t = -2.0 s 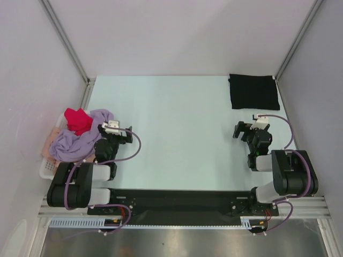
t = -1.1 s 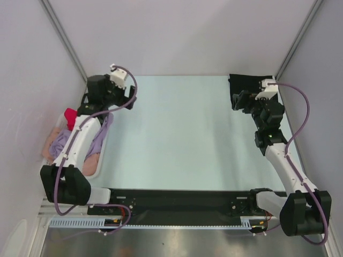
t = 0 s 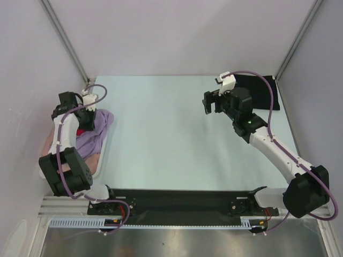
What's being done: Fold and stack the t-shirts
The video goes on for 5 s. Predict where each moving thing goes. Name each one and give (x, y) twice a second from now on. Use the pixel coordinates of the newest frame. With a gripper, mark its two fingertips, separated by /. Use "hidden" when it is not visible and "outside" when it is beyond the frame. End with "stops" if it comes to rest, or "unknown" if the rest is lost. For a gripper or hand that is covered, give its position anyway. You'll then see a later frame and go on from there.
purple t-shirt: (81, 137) (105, 122) (145, 125) (148, 143) (147, 145) (148, 141) (165, 130) (184, 124) (163, 109) (180, 107) (180, 107)
red t-shirt: (78, 121) hidden (105, 117) (110, 124) (106, 125) (99, 127) (89, 129) (84, 132) (81, 132) stops
robot's left gripper: (95, 129)/(95, 129) (129, 79)/(129, 79) (150, 70)/(150, 70) (155, 95)/(155, 95) (86, 100)/(105, 104) (96, 129)/(96, 130) (60, 124)/(60, 124) (59, 112)/(80, 116) (120, 107)/(134, 119) (125, 112)/(140, 121) (113, 115)/(129, 120)
robot's right gripper: (203, 101)/(220, 94) (203, 97)/(221, 92) (217, 94)/(237, 89) (195, 122)/(211, 115) (169, 145)/(183, 137) (176, 142)/(176, 142) (188, 97)/(188, 97) (155, 102)/(155, 102) (220, 103)/(234, 105) (177, 112)/(190, 110) (154, 109)/(165, 104)

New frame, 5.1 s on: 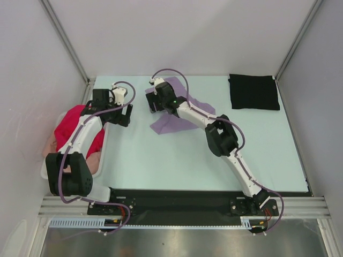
purple t-shirt: (180, 107) (180, 107) (177, 119) (182, 148) (201, 154) (200, 155) (200, 155) (200, 155) (202, 145) (203, 117) (201, 107)
robot's left gripper: (113, 116)/(129, 121) (110, 116)/(127, 121) (108, 117)/(124, 121) (131, 118)/(144, 128) (165, 140)/(172, 155) (186, 154)/(188, 171) (201, 132)/(208, 146) (200, 137)/(202, 141) (194, 126)/(194, 126) (136, 66)/(141, 68) (131, 79)/(146, 88)
robot's right gripper: (151, 108)/(162, 103) (152, 108)/(152, 108) (154, 112)/(154, 112) (210, 109)/(210, 109) (233, 119)/(235, 119) (229, 133)/(240, 138) (217, 158)/(224, 161) (219, 160)/(223, 162) (221, 138)/(221, 138) (204, 45)/(204, 45) (234, 97)/(234, 97)

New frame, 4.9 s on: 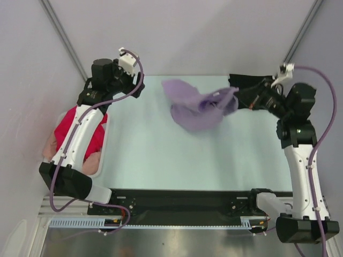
purple t-shirt: (200, 105) (209, 121) (212, 126) (212, 126) (211, 126) (190, 121) (131, 109) (160, 127) (177, 139) (183, 138) (186, 138)
robot's left gripper: (130, 77)/(144, 86) (166, 117)/(175, 128) (197, 128)/(201, 144) (206, 132)/(209, 145) (209, 136)/(209, 136) (160, 79)/(160, 79) (82, 34)/(82, 34) (158, 64)/(158, 64) (187, 85)/(196, 99) (151, 122)/(159, 139) (132, 166)/(137, 182)
robot's right gripper: (234, 91)/(234, 91) (243, 127)/(243, 127) (244, 129)/(244, 129) (245, 130)/(245, 130) (246, 130)/(246, 130) (215, 108)/(215, 108) (171, 108)/(171, 108) (211, 111)/(211, 111) (244, 126)/(244, 126) (248, 111)/(258, 120) (233, 137)/(244, 144)

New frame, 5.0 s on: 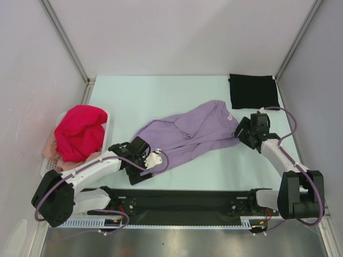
purple t-shirt: (186, 138) (186, 138) (187, 135) (195, 116) (183, 111) (180, 77) (191, 75) (185, 114) (184, 121) stops
robot's left gripper: (133, 165)/(138, 181) (134, 173)/(136, 182) (128, 164)/(128, 164) (92, 102)/(92, 102) (80, 70)/(80, 70) (91, 36)/(91, 36) (99, 72)/(99, 72) (116, 135)/(116, 135) (119, 141)/(122, 146) (116, 140)/(121, 149) (117, 140)/(120, 148)
robot's right gripper: (233, 134)/(245, 141) (229, 138)/(238, 146) (238, 136)/(238, 136) (272, 91)/(272, 91) (274, 60)/(274, 60) (256, 20)/(256, 20) (248, 68)/(248, 68) (237, 133)/(237, 133) (238, 123)/(246, 128) (238, 144)/(248, 151) (235, 153)/(235, 153)

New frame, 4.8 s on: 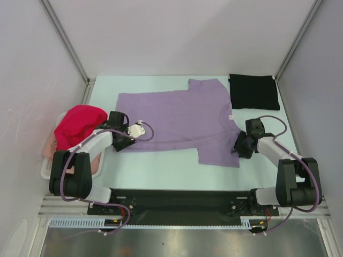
purple t-shirt: (184, 121) (184, 121) (182, 118) (180, 114) (180, 114) (180, 114) (180, 114) (184, 120) (187, 136) (186, 140) (185, 141)
robot's left gripper: (118, 139)/(122, 148) (118, 144)/(119, 146) (116, 138)/(116, 138) (116, 124)/(116, 124) (114, 118)/(119, 124) (118, 119)/(125, 128) (117, 132)/(121, 141) (120, 141)/(120, 141) (120, 159)/(120, 159) (113, 124)/(123, 138) (118, 113)/(128, 119)
robot's right gripper: (232, 152)/(239, 156) (237, 151)/(237, 151) (237, 136)/(237, 136) (234, 109)/(234, 109) (229, 106)/(236, 110) (241, 120)/(250, 125) (238, 132)/(240, 134) (245, 140)/(245, 140) (256, 161)/(256, 161) (261, 125)/(270, 137) (231, 97)/(237, 99)

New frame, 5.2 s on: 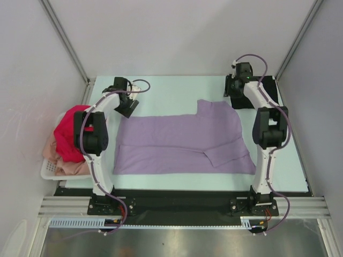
purple t-shirt: (185, 141) (185, 141) (185, 141) (185, 147) (184, 151) (185, 152) (185, 153) (185, 153) (185, 153) (185, 153) (181, 144)
robot's left gripper: (117, 111)/(128, 117) (117, 115)/(126, 120) (127, 122)/(127, 122) (118, 128)/(118, 128) (118, 131)/(118, 131) (122, 121)/(122, 121) (112, 131)/(117, 141) (122, 134)/(126, 142) (122, 141)/(123, 142) (121, 138)/(121, 138) (119, 110)/(119, 110)
robot's right gripper: (224, 96)/(231, 97) (221, 103)/(224, 103) (223, 105)/(223, 105) (232, 114)/(232, 114) (242, 137)/(242, 137) (245, 132)/(245, 132) (242, 136)/(250, 141) (218, 129)/(229, 130) (220, 135)/(221, 135) (222, 132)/(222, 132) (221, 107)/(221, 107)

